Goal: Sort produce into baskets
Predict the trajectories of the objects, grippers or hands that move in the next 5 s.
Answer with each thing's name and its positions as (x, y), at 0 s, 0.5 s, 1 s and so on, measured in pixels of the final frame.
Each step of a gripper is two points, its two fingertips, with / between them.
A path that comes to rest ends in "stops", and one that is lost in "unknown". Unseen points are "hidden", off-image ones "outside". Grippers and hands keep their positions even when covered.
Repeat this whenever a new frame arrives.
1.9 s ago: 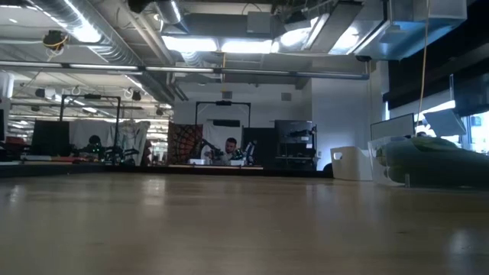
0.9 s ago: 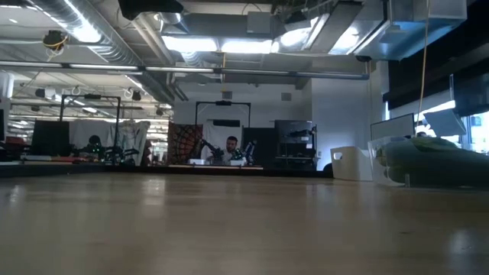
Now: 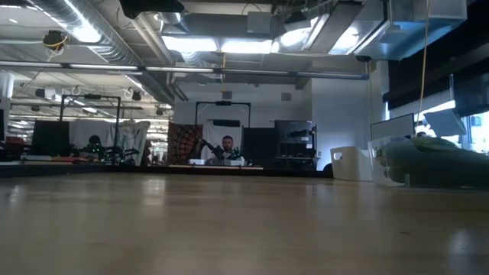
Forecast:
robot's left gripper: (182, 8)/outside (183, 8)/outside (182, 3)/outside (113, 15)/outside outside outside outside outside outside outside outside
robot's right gripper: outside outside outside outside outside/(391, 1) outside/(375, 12) outside/(362, 2) outside outside outside (339, 3)/(345, 8)

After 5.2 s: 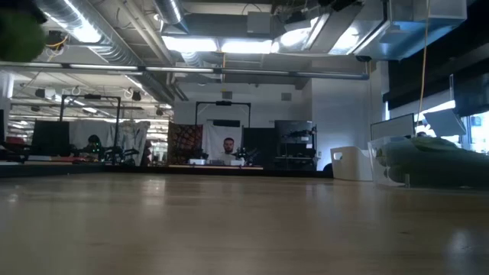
green produce: (17, 37) hidden hidden hidden hidden hidden hidden (320, 43) (347, 83) (370, 123) hidden
robot's left gripper: (20, 58)/outside outside outside outside outside outside (179, 2)/outside (175, 21)/outside (174, 22)/outside (175, 23)/outside (180, 33)/(181, 1)
robot's right gripper: (325, 1)/(337, 10) outside outside outside outside outside outside (314, 50)/(316, 47) (342, 88)/(346, 84) (368, 130)/(374, 126) (377, 152)/(385, 146)

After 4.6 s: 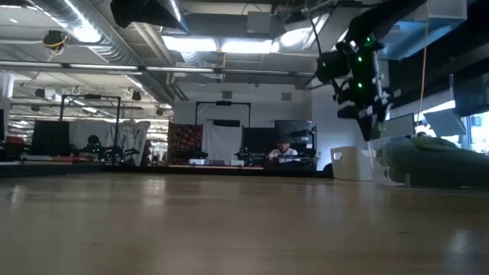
robot's left gripper: (177, 25)/outside (180, 34)/(181, 2) (181, 34)/(183, 3) outside (180, 5)/(180, 4) (168, 24)/(168, 24) (155, 41)/(154, 40) (151, 46)/(151, 46) (145, 60)/(145, 60) (131, 53)/(131, 53) (125, 53)/(125, 53)
robot's right gripper: (369, 137)/(376, 132) (375, 153)/(385, 147) (379, 157)/(390, 147) (342, 121)/(349, 120) (315, 92)/(315, 95) (336, 71)/(335, 73) (353, 70)/(353, 71) (357, 84)/(357, 85) (360, 72)/(360, 74) (367, 65)/(367, 67) (373, 87)/(372, 88)

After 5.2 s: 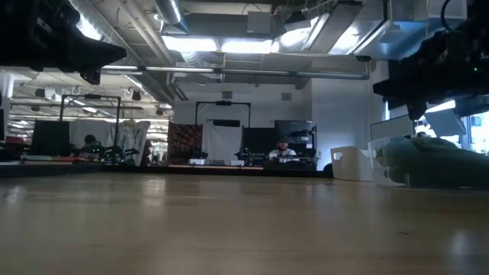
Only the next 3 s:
robot's left gripper: (125, 53)/(125, 53) (127, 65)/(127, 65) stops

